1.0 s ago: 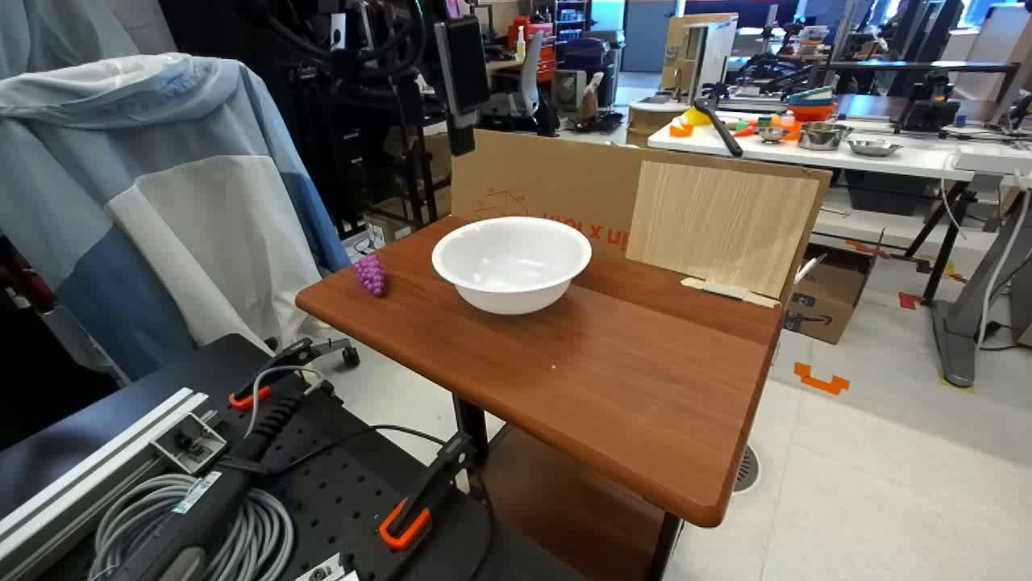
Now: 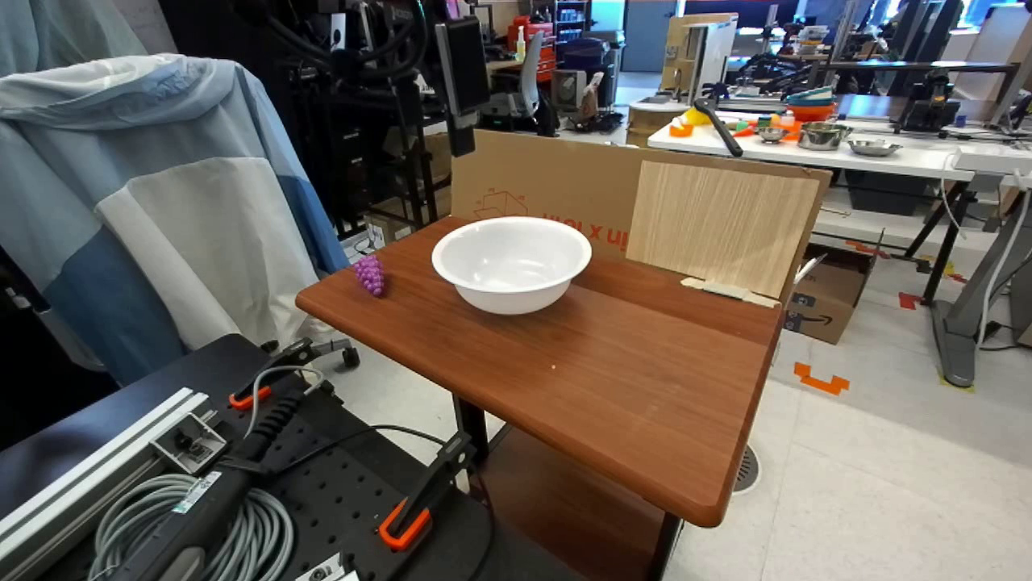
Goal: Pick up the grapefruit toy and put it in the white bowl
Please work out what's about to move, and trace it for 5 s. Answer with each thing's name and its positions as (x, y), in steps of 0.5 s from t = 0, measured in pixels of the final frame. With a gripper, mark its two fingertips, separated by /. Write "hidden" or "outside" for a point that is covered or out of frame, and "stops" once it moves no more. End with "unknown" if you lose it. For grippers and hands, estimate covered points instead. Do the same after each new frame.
gripper: (464, 152)/(417, 126) (465, 125)/(405, 111) (454, 136)/(388, 129) (440, 150)/(374, 144) (416, 176)/(346, 171) (371, 223)/(301, 220) (373, 257)/(307, 254) (389, 256)/(328, 256) (401, 264)/(343, 262) (383, 276)/(349, 275) (385, 263)/(356, 260)

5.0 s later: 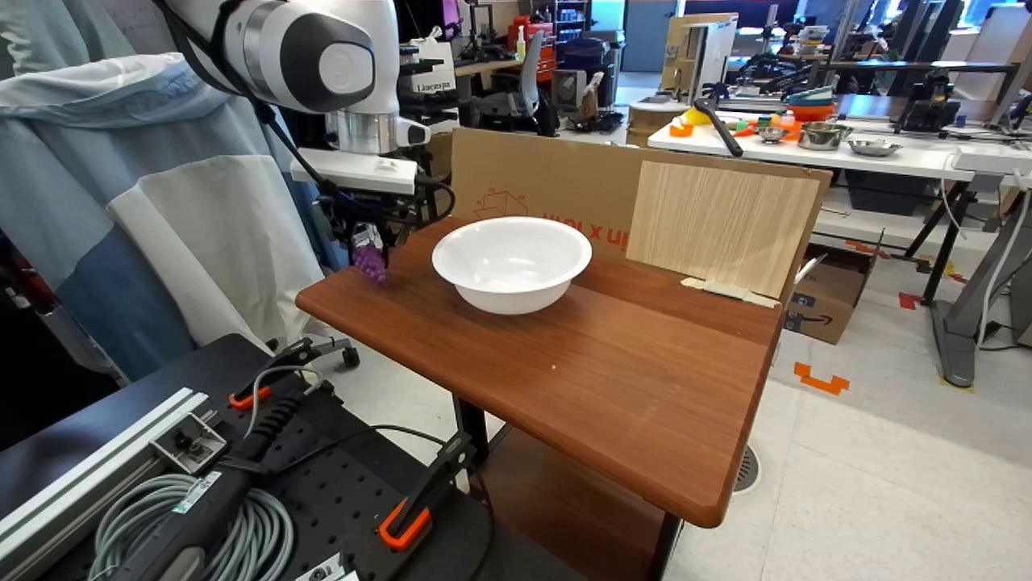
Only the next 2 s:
purple toy grapes: (369, 261) (401, 161) (480, 140) (505, 211) (511, 228)
gripper: (385, 263)/(356, 260) (416, 157)/(387, 150) (513, 151)/(486, 140) (522, 226)/(501, 211) (531, 236)/(510, 218)

